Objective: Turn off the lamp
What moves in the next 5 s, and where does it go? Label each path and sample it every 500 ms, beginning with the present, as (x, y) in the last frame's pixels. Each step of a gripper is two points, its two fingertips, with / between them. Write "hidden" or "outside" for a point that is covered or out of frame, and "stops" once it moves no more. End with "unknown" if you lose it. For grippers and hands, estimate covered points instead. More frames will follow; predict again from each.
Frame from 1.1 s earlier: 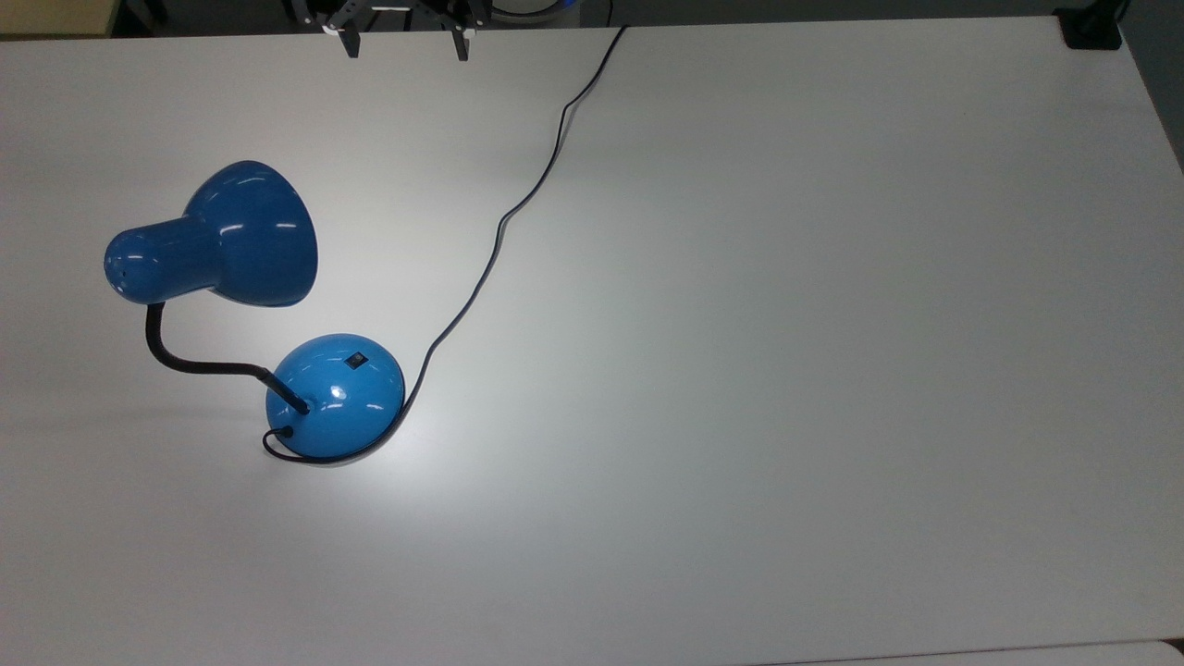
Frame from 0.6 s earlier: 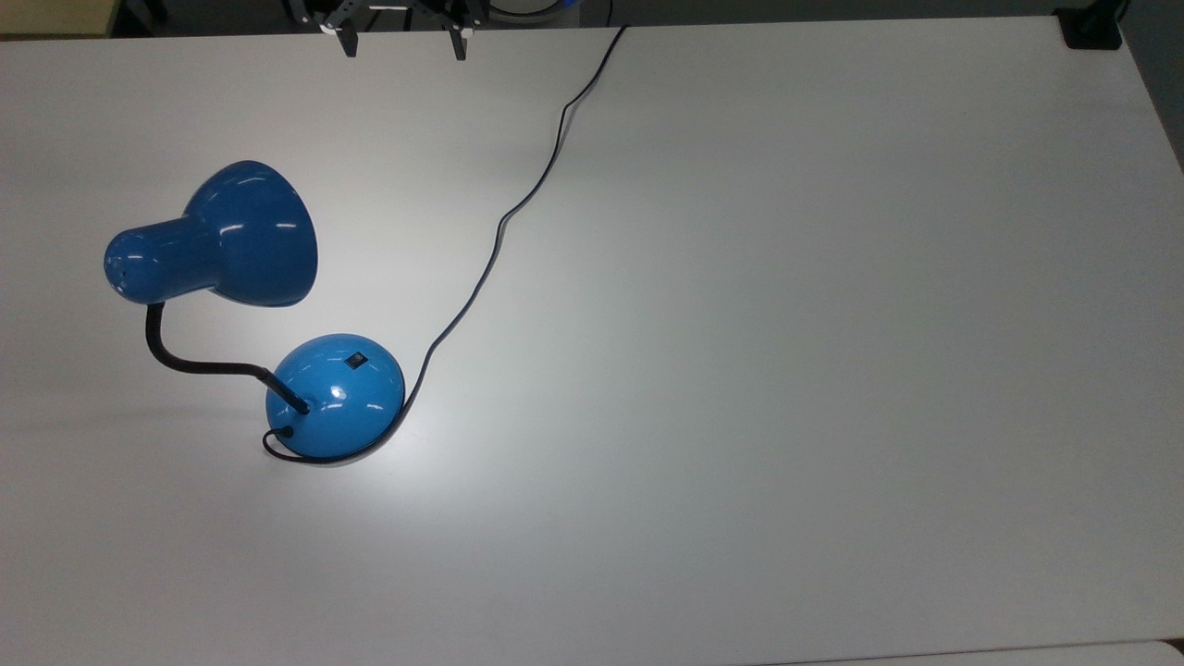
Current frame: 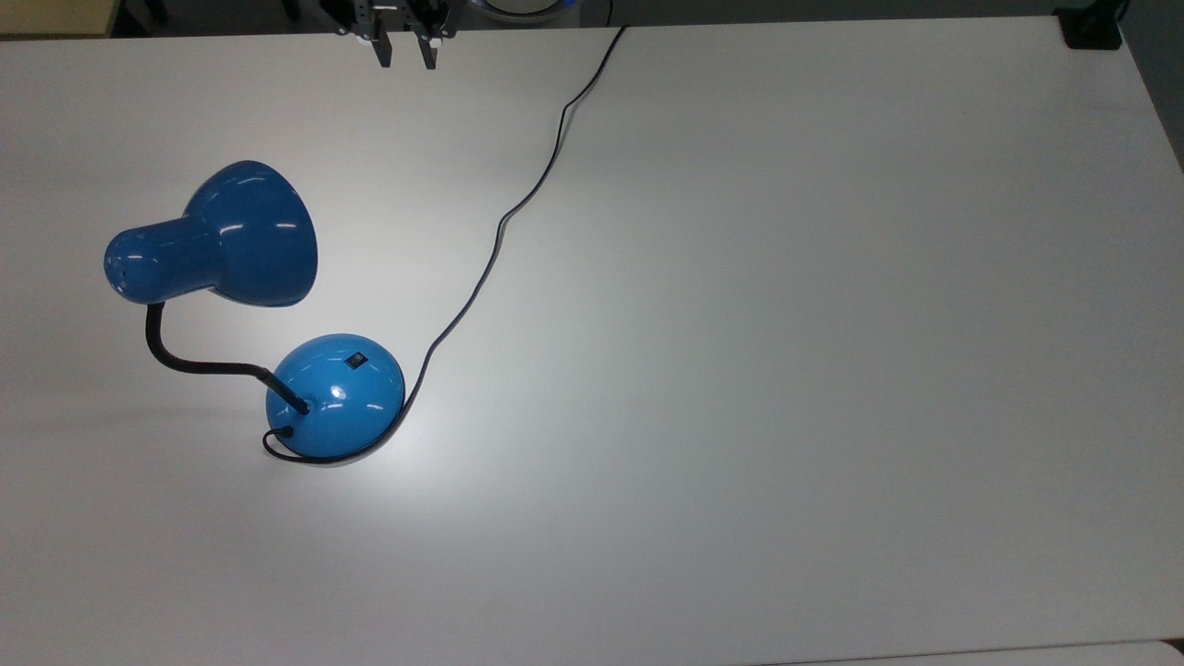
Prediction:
gripper: (384, 59)/(431, 60) (411, 123)/(412, 124) (379, 239)/(380, 240) (364, 305)/(365, 305) (365, 328)/(366, 328) (360, 347)/(361, 348) (359, 364)/(359, 365) (361, 363)/(361, 364) (365, 360)/(365, 360) (368, 354)/(369, 354) (394, 314)/(396, 315)

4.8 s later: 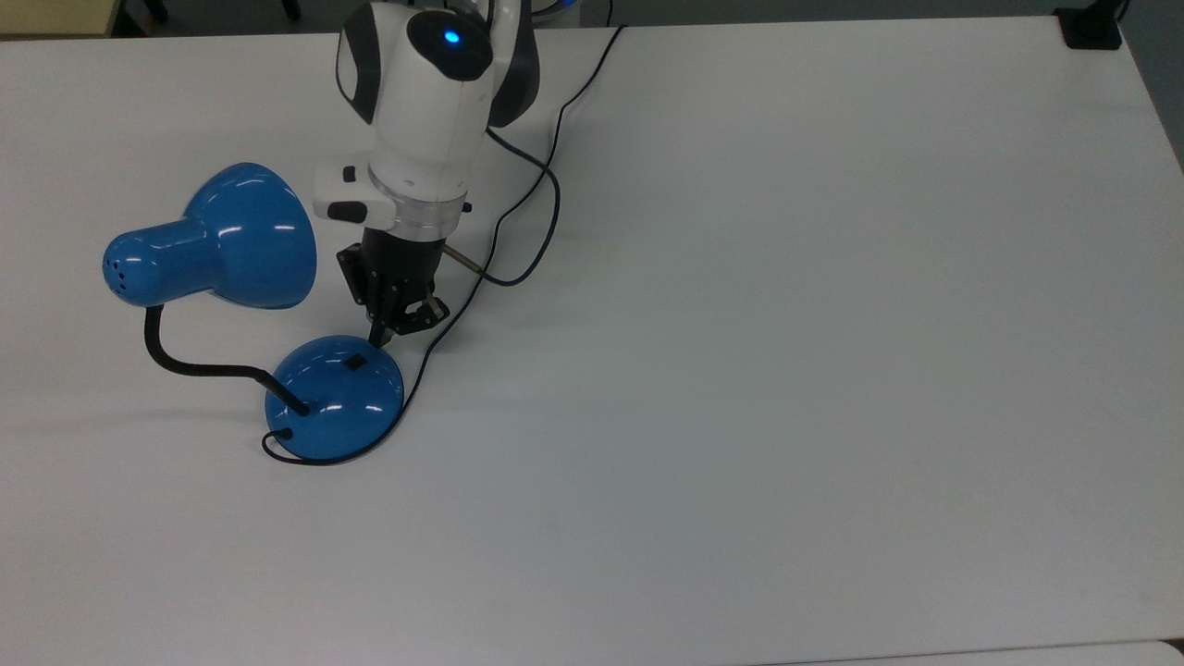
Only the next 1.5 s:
gripper: (380, 344)/(381, 344) (412, 250)/(441, 271) (434, 101)/(524, 121) (367, 80)/(462, 92)

